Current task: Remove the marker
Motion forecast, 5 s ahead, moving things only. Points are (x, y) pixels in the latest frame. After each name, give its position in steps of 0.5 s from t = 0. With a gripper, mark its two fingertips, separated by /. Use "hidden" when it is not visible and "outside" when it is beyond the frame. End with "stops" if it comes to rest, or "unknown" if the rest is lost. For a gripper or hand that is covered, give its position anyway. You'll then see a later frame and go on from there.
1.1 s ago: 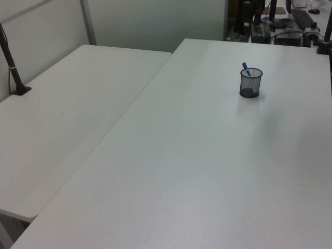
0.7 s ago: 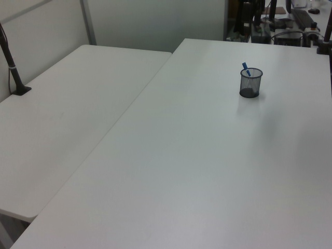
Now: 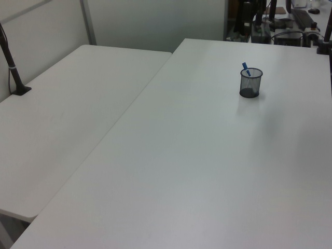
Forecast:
blue and white marker: (250, 78) (250, 78) (250, 78) (250, 78) (250, 78) (250, 78) (250, 74) (243, 50) (229, 67) (224, 104) (226, 122)
gripper: (258, 25)/(248, 33) (256, 32)/(244, 38) (252, 47)/(241, 54) (250, 56)/(242, 62) (247, 64)/(240, 69) (245, 67)/(242, 69) (244, 65)/(242, 66) (236, 34)/(234, 35) (221, 48)/(219, 49) (211, 97)/(209, 98) (216, 118)/(214, 121)

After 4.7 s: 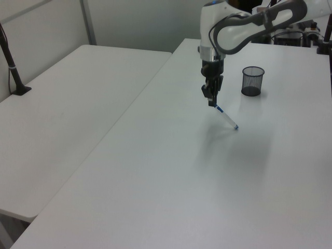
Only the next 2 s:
blue and white marker: (225, 116) (227, 125) (228, 131) stops
gripper: (214, 105)/(212, 107) (218, 123)/(215, 129) (211, 111)/(205, 121) (223, 66)/(215, 76) (254, 34)/(243, 41)

